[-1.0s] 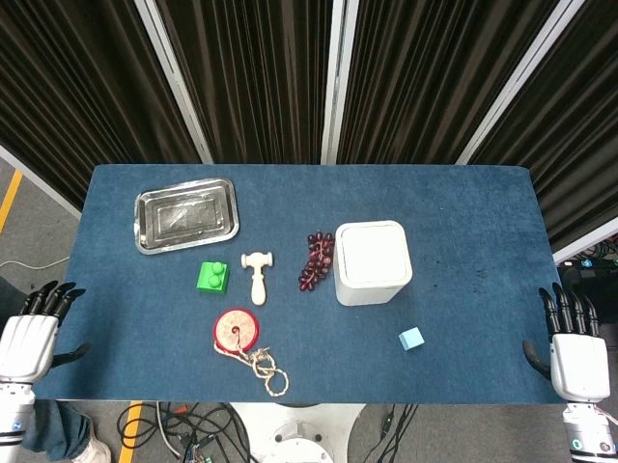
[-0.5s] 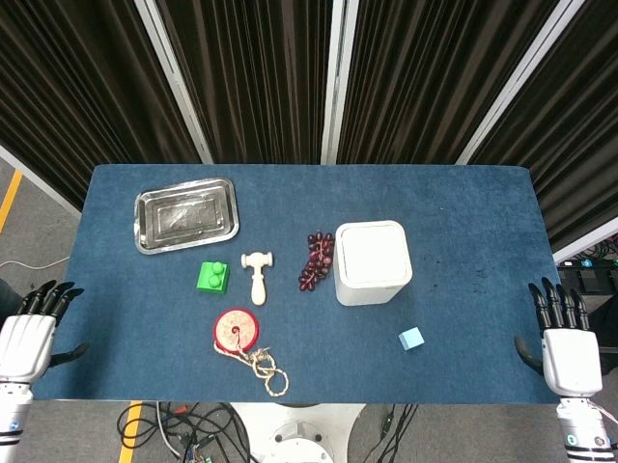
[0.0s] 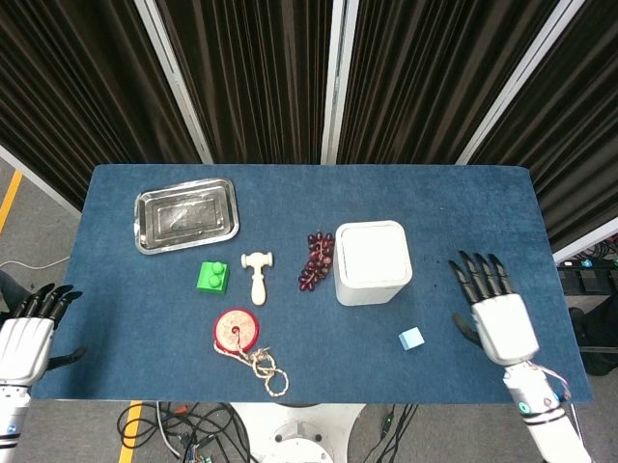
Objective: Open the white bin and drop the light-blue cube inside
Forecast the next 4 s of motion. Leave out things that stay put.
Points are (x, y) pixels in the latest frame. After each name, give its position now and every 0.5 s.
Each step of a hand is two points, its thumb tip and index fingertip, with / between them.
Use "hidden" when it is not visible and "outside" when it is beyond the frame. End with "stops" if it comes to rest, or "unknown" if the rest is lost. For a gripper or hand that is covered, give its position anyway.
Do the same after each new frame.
light-blue cube: (411, 339) (411, 339) (411, 339) (411, 339) (411, 339) (411, 339) (414, 321) (409, 292) (387, 276)
right robot hand: (455, 314)/(450, 261) (414, 310)/(397, 260) (401, 309)/(383, 259) (435, 332)/(418, 281) (431, 355)/(407, 309) (417, 353)/(399, 321) (415, 335)/(403, 308) (420, 307)/(411, 270) (424, 289)/(422, 232)

